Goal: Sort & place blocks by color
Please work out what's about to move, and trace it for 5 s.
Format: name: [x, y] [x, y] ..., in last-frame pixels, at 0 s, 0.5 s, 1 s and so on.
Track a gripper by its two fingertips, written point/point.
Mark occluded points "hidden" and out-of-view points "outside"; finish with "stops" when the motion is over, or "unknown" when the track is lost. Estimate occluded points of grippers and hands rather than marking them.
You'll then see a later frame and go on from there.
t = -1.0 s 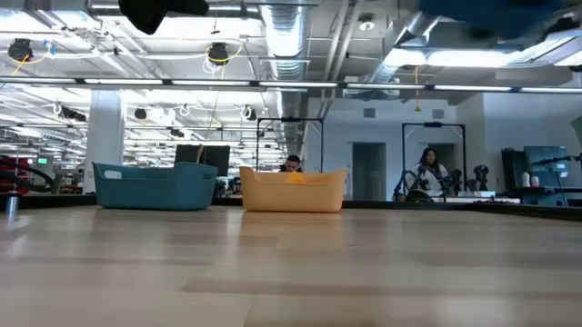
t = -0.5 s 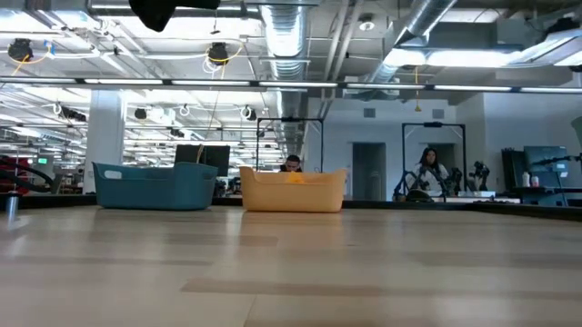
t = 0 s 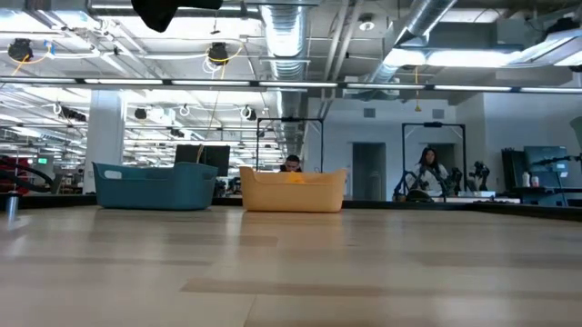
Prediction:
red block: hidden hidden hidden hidden hidden [73, 7] [123, 63] [174, 119] hidden hidden hidden
robot's left gripper: outside outside [146, 69]/[89, 10] outside outside outside [188, 80]/[187, 75] [177, 127]/[186, 121] [200, 84]/[206, 67] outside outside
robot's right gripper: outside outside/[469, 5] outside outside/[353, 3] outside/[350, 9] outside/[357, 22] outside/[334, 7] outside/[334, 9] outside outside outside

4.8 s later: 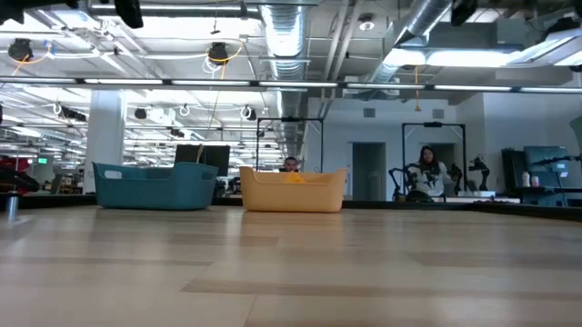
robot's left gripper: outside outside [147, 3]/[147, 3] [150, 28]/[150, 28] [151, 40]/[151, 40] [149, 46]/[149, 46] [160, 91]/[160, 91] [160, 95]/[160, 95] stops
robot's right gripper: outside outside [479, 4]/[479, 4] [472, 45]/[472, 45] [466, 72]/[466, 72] [463, 77]/[462, 78] stops

